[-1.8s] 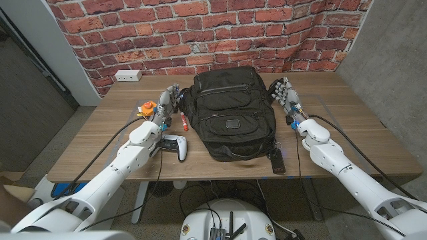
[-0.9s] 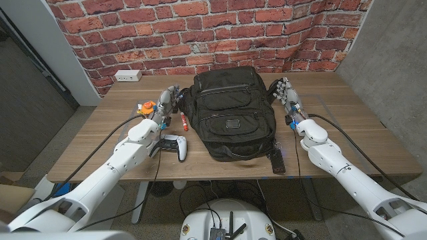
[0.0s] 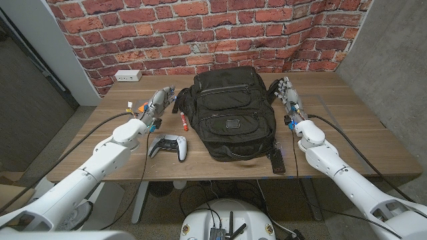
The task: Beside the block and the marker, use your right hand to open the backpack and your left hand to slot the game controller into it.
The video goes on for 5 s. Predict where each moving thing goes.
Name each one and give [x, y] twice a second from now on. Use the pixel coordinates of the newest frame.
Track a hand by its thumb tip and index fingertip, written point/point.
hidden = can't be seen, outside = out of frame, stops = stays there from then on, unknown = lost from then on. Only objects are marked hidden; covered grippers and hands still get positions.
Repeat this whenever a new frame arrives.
left robot hand: [169, 93]/[174, 87] [167, 94]/[175, 87] [165, 95]/[175, 88] [164, 97]/[175, 89] [168, 101]/[177, 93] [172, 107]/[179, 98] [173, 115]/[179, 103] [167, 125]/[177, 110] [164, 135]/[175, 115] [161, 140]/[175, 118] [162, 145]/[176, 119]

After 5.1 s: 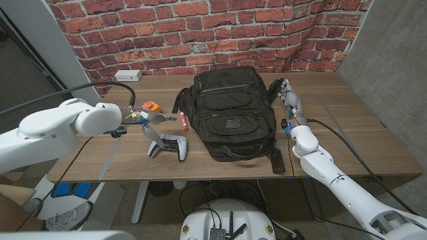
left robot hand: [163, 146]/[177, 119] [164, 150]/[178, 123] [165, 152]/[180, 125] [165, 154]/[180, 128] [166, 154]/[181, 131] [166, 154]/[181, 133] [167, 154]/[181, 134] [167, 153]/[181, 135] [167, 152]/[180, 135] [167, 149]/[180, 132] [166, 144]/[178, 127]

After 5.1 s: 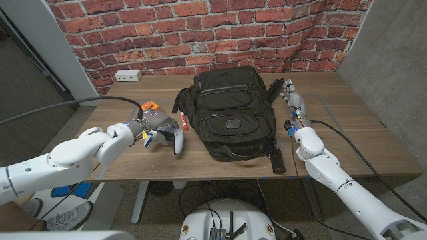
right robot hand: [281, 94]/[286, 81] [281, 93]/[286, 79] [281, 92]/[286, 79] [282, 92]/[285, 79] [282, 93]/[282, 80] [283, 95]/[281, 85] [279, 95]/[280, 89] [275, 103]/[280, 93] [268, 112]/[274, 99] [263, 122]/[270, 105] [261, 131]/[266, 110]

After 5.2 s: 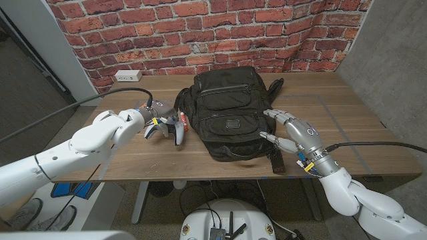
white game controller: [165, 129] [165, 130] [166, 131] [167, 132] [167, 132] [168, 133] [169, 133] [170, 134] stops
left robot hand: [167, 136]/[178, 119] [167, 137]/[179, 120] [168, 138]/[179, 121] [168, 138]/[180, 122] [169, 139]/[180, 122] [169, 139]/[180, 123] [170, 140]/[181, 123] [171, 141]/[181, 124] stops
right robot hand: [260, 134]/[264, 112] [260, 140]/[261, 117] [260, 142]/[259, 119] [261, 142]/[257, 121] [261, 141]/[255, 123] [260, 140]/[254, 123] [260, 138]/[254, 123] [260, 135]/[255, 122] [259, 131]/[256, 122] stops

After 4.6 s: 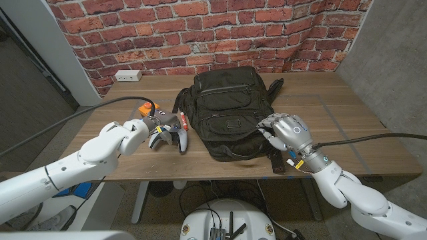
right robot hand: [259, 129]/[258, 125] [261, 125]/[259, 123] [262, 122]/[260, 120] [264, 118]/[261, 116] [265, 114]/[262, 112] [266, 110]/[263, 108] [266, 106]/[264, 104] [267, 102]/[266, 101] [269, 106]/[266, 103] [268, 112]/[264, 103] [265, 119]/[261, 104]

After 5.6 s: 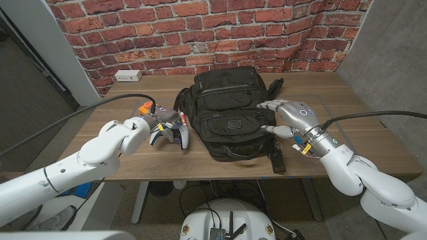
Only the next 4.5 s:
right robot hand: [261, 127]/[257, 105] [260, 133]/[255, 109] [259, 137]/[253, 112] [258, 140]/[250, 115] [257, 141]/[248, 118] [256, 139]/[248, 117] [255, 136]/[249, 117] [255, 133]/[249, 116] [256, 130]/[250, 118] [256, 129]/[251, 119]

